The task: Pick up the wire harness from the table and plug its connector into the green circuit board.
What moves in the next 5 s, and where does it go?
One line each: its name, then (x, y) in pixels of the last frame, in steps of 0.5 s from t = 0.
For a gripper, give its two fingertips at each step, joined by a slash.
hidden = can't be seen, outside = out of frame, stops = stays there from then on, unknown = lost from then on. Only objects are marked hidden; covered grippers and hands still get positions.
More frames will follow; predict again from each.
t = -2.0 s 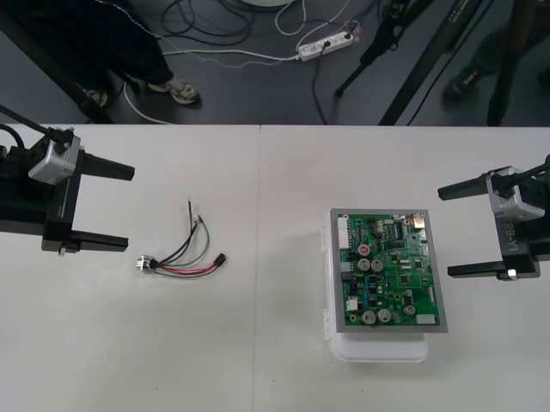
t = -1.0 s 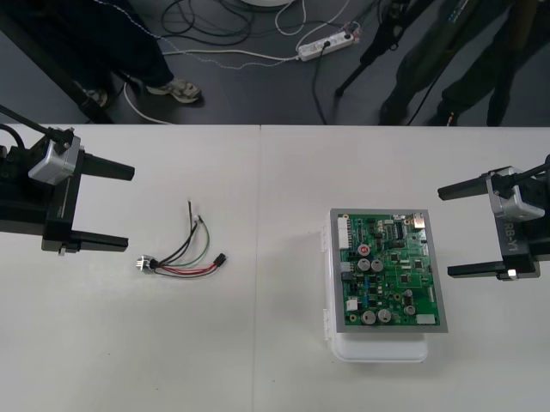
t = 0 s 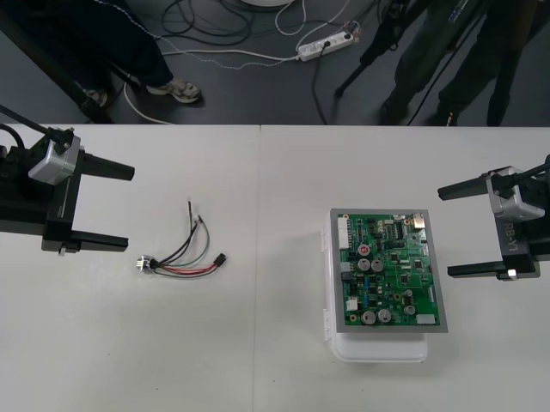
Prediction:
robot's left gripper: (122, 244)/(129, 182) (122, 244)/(130, 182) (122, 244)/(129, 182) (122, 244)/(130, 182) (122, 244)/(130, 182) (122, 244)/(130, 182) (122, 244)/(130, 182) (122, 244)/(130, 182) (127, 259)/(136, 197) stops
robot's right gripper: (448, 263)/(439, 196) (439, 283)/(430, 217) (438, 286)/(428, 218) (420, 288)/(409, 218) (396, 284)/(388, 213) (384, 280)/(378, 208) (370, 266)/(368, 195) (362, 264)/(361, 190) (362, 260)/(362, 191) (347, 246)/(350, 178) (342, 237)/(345, 172)

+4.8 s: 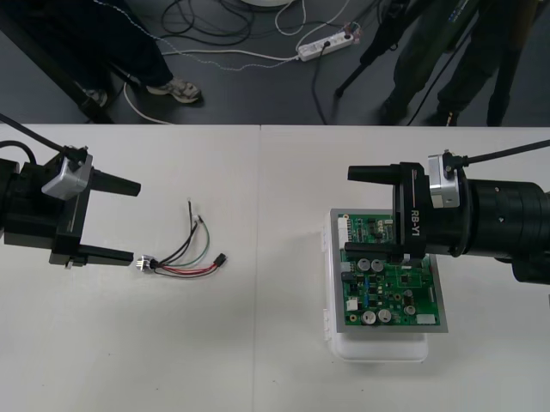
robot's left gripper: (126, 259)/(135, 198) (118, 258)/(126, 198) (112, 260)/(121, 198) (95, 298)/(117, 241) (115, 302)/(136, 249) (128, 297)/(137, 247) (128, 280)/(132, 234) (127, 274)/(140, 229) (136, 282)/(146, 238) (138, 287)/(148, 243) (138, 288)/(148, 244)
robot's right gripper: (343, 239)/(346, 173) (341, 232)/(344, 169) (341, 232)/(344, 170) (331, 235)/(332, 170) (327, 232)/(326, 164) (323, 230)/(323, 160) (318, 230)/(318, 159) (318, 229)/(318, 158) (326, 230)/(325, 160) stops

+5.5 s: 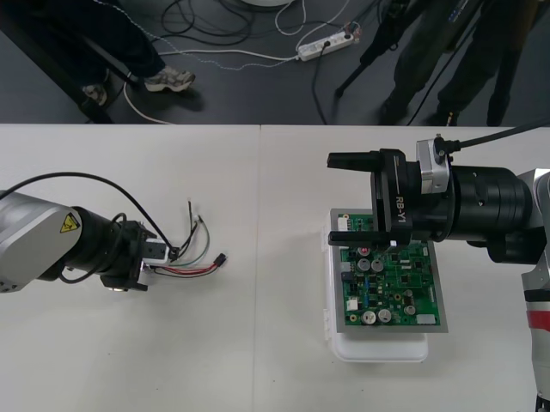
wire harness with connectors: (181, 251) (182, 251) (183, 251) (185, 251) (187, 249) (185, 242) (168, 231) (161, 195) (177, 184) (202, 194) (227, 230)
robot's left gripper: (138, 289)/(148, 245) (139, 286)/(147, 248) (142, 276)/(146, 261) (143, 276)/(147, 261) (149, 278)/(152, 262) (143, 266)/(147, 250) (121, 255)/(126, 238) (109, 220)/(113, 201) (131, 206)/(134, 186) (150, 223)/(155, 201) (170, 269)/(177, 244)

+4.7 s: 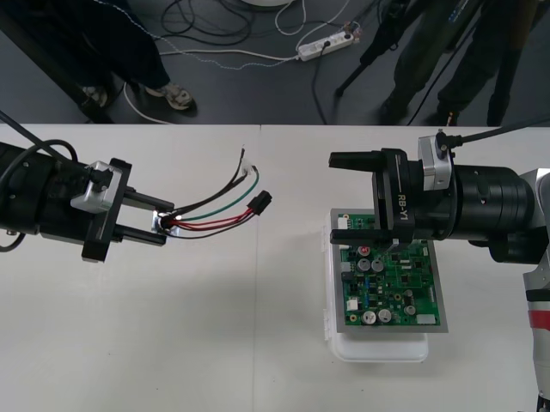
wire harness with connectors: (213, 206) (236, 245) (258, 281) (296, 322) (317, 344) (324, 341) stops
robot's left gripper: (160, 240)/(167, 217) (178, 293)/(187, 267) (199, 335)/(210, 310) (235, 369)/(247, 345) (249, 402)/(263, 376) (255, 402)/(269, 376) stops
robot's right gripper: (330, 227)/(328, 160) (330, 227)/(328, 160) (330, 226)/(328, 160) (333, 226)/(330, 160) (335, 228)/(331, 162) (344, 225)/(338, 157) (387, 204)/(375, 141) (419, 180)/(400, 124) (443, 172)/(417, 114) (441, 208)/(400, 140) (420, 253)/(371, 177)

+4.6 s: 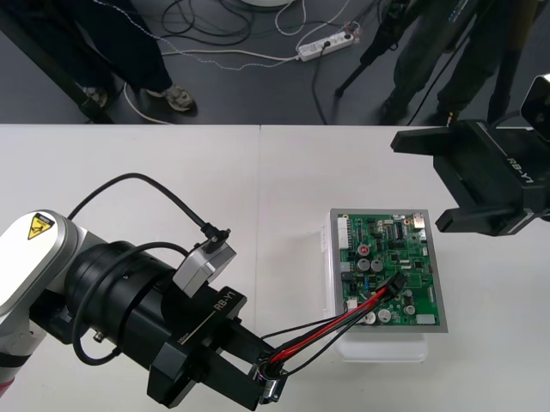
wire harness with connectors: (325, 338) (325, 338) (325, 338) (325, 338) (325, 338) (325, 338) (324, 338) (322, 339) (320, 339) (320, 330) (320, 325)
robot's left gripper: (252, 404)/(269, 377) (253, 405)/(269, 378) (252, 406)/(269, 379) (252, 406)/(269, 379) (251, 406)/(268, 379) (251, 406)/(268, 379) (251, 406)/(268, 379) (251, 406)/(268, 379) (251, 406)/(268, 379) outside/(281, 359) outside/(281, 358)
robot's right gripper: (440, 212)/(397, 142) (417, 262)/(367, 185) (411, 310)/(353, 230) (420, 312)/(355, 229) (424, 329)/(346, 241) (439, 327)/(353, 236) (422, 308)/(367, 250) (395, 284)/(385, 274) stops

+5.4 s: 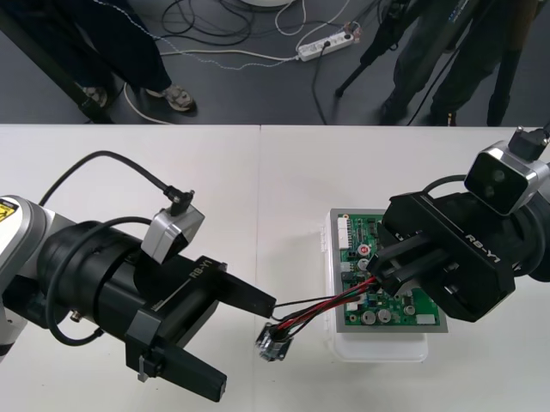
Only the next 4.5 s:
wire harness with connectors: (319, 312) (321, 309) (309, 293) (287, 295) (292, 259) (297, 223) (297, 235) (296, 238) (293, 240) (290, 242)
robot's left gripper: (217, 391)/(264, 319) (197, 351)/(243, 281) (172, 312)/(213, 246) (183, 284)/(214, 220) (200, 291)/(225, 213) (226, 279)/(248, 208) (238, 262)/(260, 188) (250, 269)/(274, 193) (262, 267)/(283, 192) (265, 273)/(287, 197)
robot's right gripper: (387, 277)/(378, 267) (378, 275)/(370, 266) (352, 269)/(346, 260) (316, 274)/(313, 265) (310, 227)/(309, 217) (312, 203)/(312, 193) (308, 212)/(308, 203) (302, 220)/(303, 210) (296, 226)/(297, 216) (294, 226)/(295, 216)

